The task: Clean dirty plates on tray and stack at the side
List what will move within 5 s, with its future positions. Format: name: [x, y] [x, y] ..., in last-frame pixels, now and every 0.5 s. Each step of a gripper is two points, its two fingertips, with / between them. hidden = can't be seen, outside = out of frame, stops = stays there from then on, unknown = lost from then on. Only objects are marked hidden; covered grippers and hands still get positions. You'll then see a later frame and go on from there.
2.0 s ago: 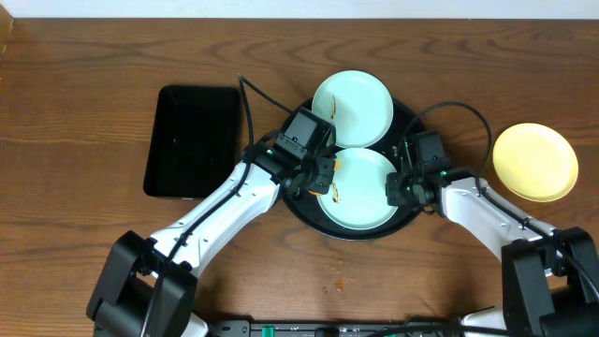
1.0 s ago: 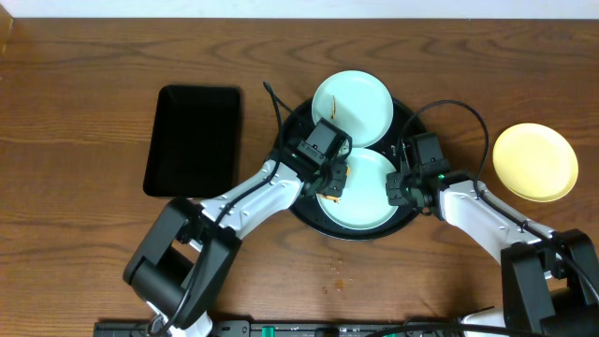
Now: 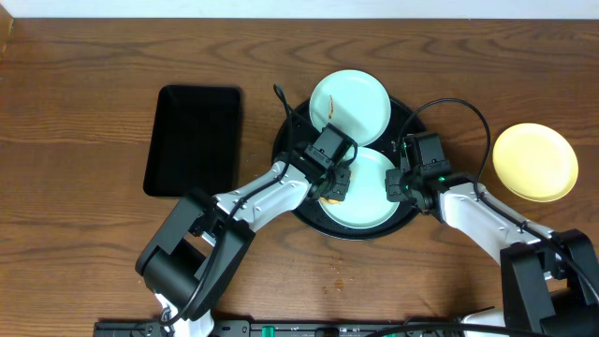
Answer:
pale green plate: [360, 187] [360, 187] [360, 187] [359, 187] [360, 183] [378, 165] [406, 140] [393, 154] [381, 168] [371, 180] [363, 189]
orange and green sponge: [337, 186] [341, 188] [357, 201] [341, 157] [260, 137] [195, 154] [194, 156] [196, 159] stops
robot's left gripper: [335, 184]/[336, 184] [338, 185]/[340, 186] [355, 200]/[357, 201] [360, 158]/[362, 158] [236, 142]/[238, 142] [184, 145]/[187, 144] [189, 151]/[192, 150] [192, 155]/[194, 155] stops
robot's right gripper: [396, 180]/[396, 180] [396, 180]/[396, 180] [396, 180]/[396, 180] [395, 180]/[397, 180] [394, 180]/[394, 180] [424, 143]/[424, 143] [450, 125]/[450, 125] [414, 118]/[414, 118] [411, 147]/[411, 147] [407, 181]/[407, 181] [381, 184]/[402, 193]

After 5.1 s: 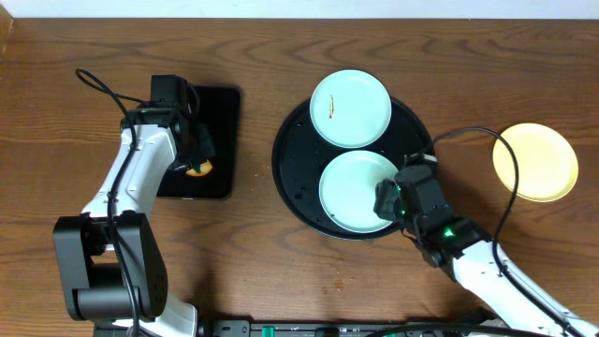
pale green plate: [361, 191] [361, 191] [361, 191] [362, 193] [382, 182] [386, 178] [384, 179] [381, 183] [380, 163] [374, 141] [370, 134]
robot's right gripper: [379, 187]/[403, 191] [398, 179]/[417, 175] [398, 187]/[404, 186] [402, 186]/[402, 186] [417, 162]/[417, 162] [426, 153]/[427, 153] [419, 172]/[439, 169] [412, 177]/[425, 174] [423, 148]/[423, 148] [411, 125]/[411, 125] [397, 114]/[397, 114]

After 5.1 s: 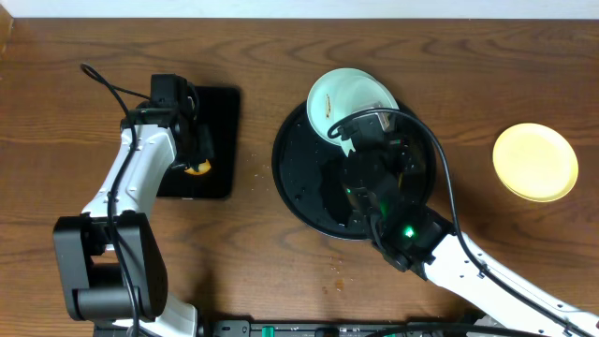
pale green plate: [370, 133] [370, 164] [358, 175] [346, 186] [346, 186] [346, 186] [349, 194] [368, 174] [391, 147] [385, 148] [376, 138]
orange and green sponge: [197, 160] [197, 160] [197, 160] [197, 160] [197, 160] [197, 162] [197, 162] [197, 160] [199, 153] [203, 143] [251, 127]
robot's left gripper: [196, 154]/[198, 154] [196, 154]/[198, 154] [196, 154]/[198, 154] [196, 154]/[198, 154] [196, 155]/[198, 154] [196, 156]/[198, 155] [196, 156]/[198, 156] [196, 156]/[198, 155] [198, 148]/[200, 147] [201, 135]/[203, 135] [259, 133]/[261, 133]
robot's right gripper: [397, 116]/[397, 116] [409, 155]/[409, 155] [384, 180]/[390, 185] [376, 175]/[399, 173] [386, 165]/[401, 160] [379, 176]/[389, 173] [383, 178]/[383, 178] [409, 140]/[409, 140] [437, 138]/[437, 138] [431, 140]/[431, 140] [415, 127]/[415, 127]

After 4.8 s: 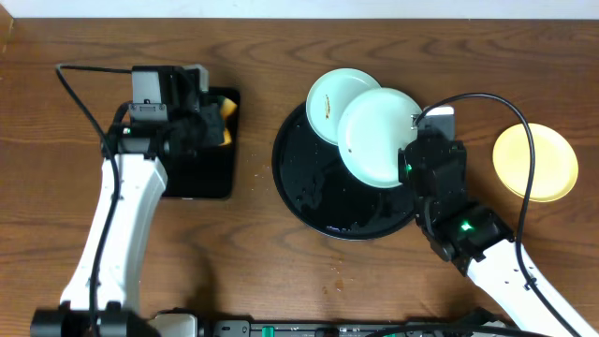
pale green plate: [382, 138] [368, 140] [356, 143] [352, 142] [359, 141] [359, 142] [359, 142] [360, 141] stops
orange and green sponge: [222, 121] [296, 136] [337, 130] [334, 127] [332, 133] [328, 144] [324, 154] [329, 159] [333, 164] [347, 175] [354, 189]
robot's left gripper: [221, 121]/[223, 120] [307, 144]/[309, 145] [335, 130]/[337, 131] [333, 127]/[334, 127] [329, 134]/[331, 134] [323, 148]/[325, 148] [321, 155]/[323, 155] [332, 146]/[334, 145] [334, 164]/[336, 164] [349, 176]/[351, 176] [356, 192]/[357, 192]
robot's right gripper: [427, 131]/[427, 131] [407, 129]/[407, 129] [398, 130]/[398, 130] [395, 129]/[395, 129] [402, 127]/[402, 127] stops

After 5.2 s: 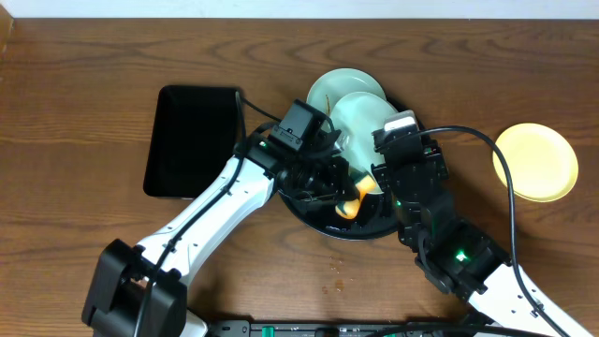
pale green plate: [366, 142] [367, 141] [364, 141] [371, 168] [382, 179] [385, 179] [384, 179] [384, 180] [382, 181] stops
orange and green sponge: [355, 195] [348, 187] [344, 183] [338, 180] [334, 180] [338, 188] [342, 196] [346, 204] [372, 198] [378, 196] [369, 202]
robot's left gripper: [356, 197]/[358, 197] [349, 189]/[350, 189] [344, 183]/[346, 183] [337, 177]/[339, 177] [332, 179]/[334, 179] [334, 184]/[336, 185] [336, 188]/[338, 188] [347, 206]/[349, 206] [385, 185]/[387, 184] [379, 202]/[381, 200] [367, 206]/[368, 205]
robot's right gripper: [402, 125]/[402, 125] [403, 125]/[403, 125] [393, 127]/[393, 127] [396, 126]/[396, 126] [415, 142]/[444, 135] [420, 171]/[436, 169] [418, 176]/[421, 176] [418, 173]/[418, 173] [417, 173]/[417, 173] stops

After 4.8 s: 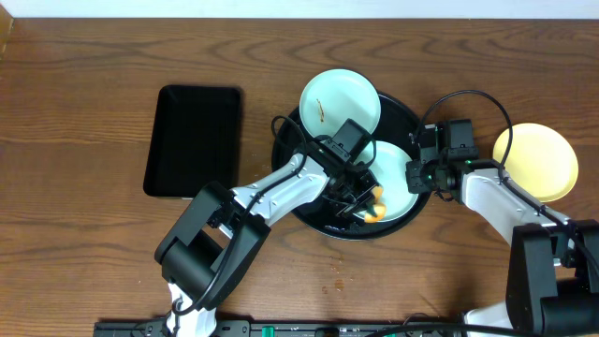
pale green plate: [378, 182] [377, 182] [376, 181] [375, 181] [374, 181] [378, 165] [376, 136] [355, 140] [398, 145] [508, 140] [550, 156]
orange and green sponge: [373, 203] [361, 200] [350, 190] [331, 174] [276, 163] [210, 176] [193, 185] stops
robot's left gripper: [372, 206]/[374, 205] [358, 200]/[360, 199] [347, 192]/[348, 191] [335, 152]/[337, 151] [260, 162]/[262, 161] [190, 168]/[192, 167] [185, 181]/[187, 180] stops
robot's right gripper: [413, 173]/[413, 173] [413, 173]/[413, 173] [413, 173]/[413, 173] [412, 173]/[412, 173] [410, 175]/[412, 175] [419, 158]/[419, 158] [424, 125]/[424, 125] [380, 126]/[380, 126] [419, 124]/[419, 124] [592, 168]/[592, 168] [592, 161]/outside

